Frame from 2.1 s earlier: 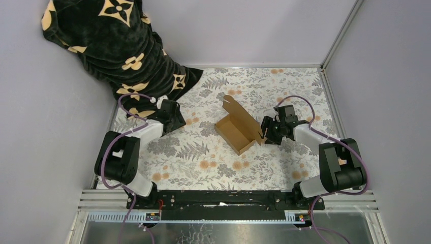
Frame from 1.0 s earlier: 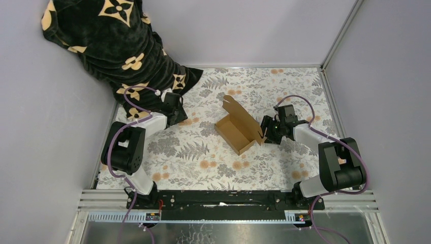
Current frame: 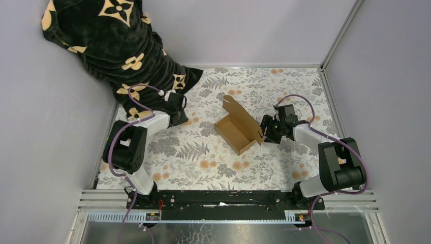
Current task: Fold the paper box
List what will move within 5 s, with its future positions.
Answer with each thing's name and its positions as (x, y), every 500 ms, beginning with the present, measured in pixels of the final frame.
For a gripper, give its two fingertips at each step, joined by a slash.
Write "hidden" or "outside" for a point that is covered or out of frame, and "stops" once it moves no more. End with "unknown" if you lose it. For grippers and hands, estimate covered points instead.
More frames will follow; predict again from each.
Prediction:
brown cardboard box: (239, 126) (239, 126) (239, 126) (239, 126) (239, 126) (239, 126) (235, 120) (230, 114) (227, 108) stops
small brown cube: hidden hidden hidden (238, 131) (238, 131) (238, 131) (234, 126) (230, 120) (227, 114) stops
robot's left gripper: (180, 120)/(184, 119) (207, 112)/(211, 111) (229, 124)/(233, 124) (231, 126)/(238, 127) (204, 102)/(213, 101) (197, 112)/(204, 111) (199, 116)/(206, 114) (201, 120)/(208, 119) (193, 119)/(201, 117) (196, 105)/(199, 104) (197, 106)/(200, 105)
robot's right gripper: (255, 136)/(264, 140) (255, 136)/(264, 140) (255, 136)/(264, 140) (255, 136)/(264, 140) (260, 136)/(271, 139) (258, 146)/(268, 150) (251, 142)/(261, 147) (246, 130)/(255, 134) (253, 123)/(263, 127) (258, 122)/(268, 125) (259, 121)/(268, 125)

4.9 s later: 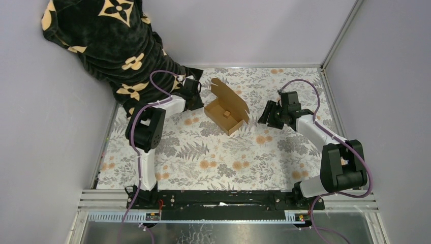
brown cardboard box: (227, 108) (228, 108) (232, 109) (235, 109) stops
small brown cube: (227, 114) (228, 114) (231, 115) (234, 116) stops
robot's left gripper: (197, 106)/(200, 105) (200, 106)/(203, 105) (205, 113)/(208, 112) (209, 115)/(213, 115) (196, 89)/(206, 89) (203, 94)/(212, 97) (206, 91)/(213, 95) (208, 93)/(214, 97) (211, 95)/(215, 97) stops
robot's right gripper: (259, 121)/(268, 125) (259, 121)/(268, 125) (259, 121)/(268, 124) (264, 115)/(274, 117) (262, 106)/(270, 104) (258, 105)/(265, 103) (257, 103)/(262, 101) (255, 104)/(259, 103) (255, 105)/(258, 104) (257, 105)/(262, 103) (259, 103)/(263, 101)

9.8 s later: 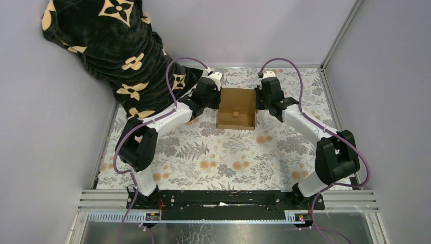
robot's left gripper: (217, 100)/(219, 100) (217, 100)/(219, 100) (217, 102)/(219, 102) (216, 107)/(218, 107) (217, 108)/(218, 108) (216, 109)/(219, 109) (209, 105)/(218, 105) (204, 94)/(213, 96) (212, 92)/(219, 95) (209, 89)/(217, 93) (209, 87)/(217, 92)

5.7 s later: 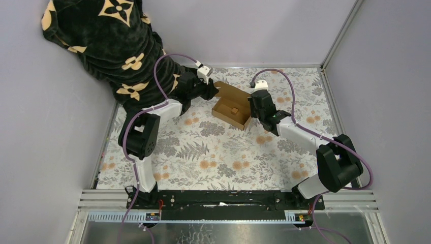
brown cardboard box: (233, 105) (233, 105) (233, 105) (232, 105) (233, 105) (233, 106) (234, 106) (234, 106) (234, 108) (230, 115) (227, 125)
small brown cube: (234, 111) (234, 111) (234, 110) (234, 110) (234, 110) (234, 111) (234, 111) hidden hidden hidden (228, 129)
robot's left gripper: (214, 87)/(217, 89) (214, 86)/(216, 88) (214, 87)/(215, 87) (214, 92)/(216, 93) (216, 95)/(217, 95) (217, 97)/(218, 98) (217, 98)/(219, 99) (218, 101)/(219, 101) (217, 105)/(218, 106) (216, 112)/(217, 112) (212, 124)/(213, 124)
robot's right gripper: (255, 107)/(255, 107) (255, 107)/(255, 107) (255, 106)/(255, 106) (254, 104)/(254, 104) (254, 103)/(254, 103) (255, 103)/(255, 103) (254, 102)/(254, 102) (254, 105)/(254, 105) (253, 108)/(253, 108) (252, 113)/(252, 113) (249, 120)/(249, 120)

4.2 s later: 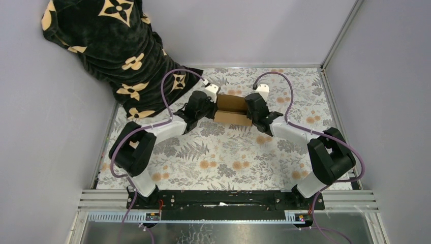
brown cardboard box: (233, 110) (228, 119) (226, 129) (226, 132) (226, 132) (227, 132) (229, 132) (232, 133) stops
robot's left gripper: (217, 108)/(218, 108) (214, 117)/(215, 117) (210, 127)/(211, 127) (207, 133)/(211, 135) (204, 134)/(208, 136) (200, 134)/(205, 135) (219, 113)/(227, 114) (223, 120)/(229, 122) (223, 124)/(229, 125) (223, 126)/(229, 128) (223, 128)/(228, 129)
robot's right gripper: (253, 110)/(253, 110) (251, 116)/(251, 116) (248, 123)/(248, 123) (248, 127)/(248, 127) (250, 128)/(250, 128) (249, 130)/(249, 130) (249, 131)/(249, 131) (249, 132)/(250, 132) (248, 137)/(256, 135) (243, 143)/(253, 139) (245, 145)/(253, 141)

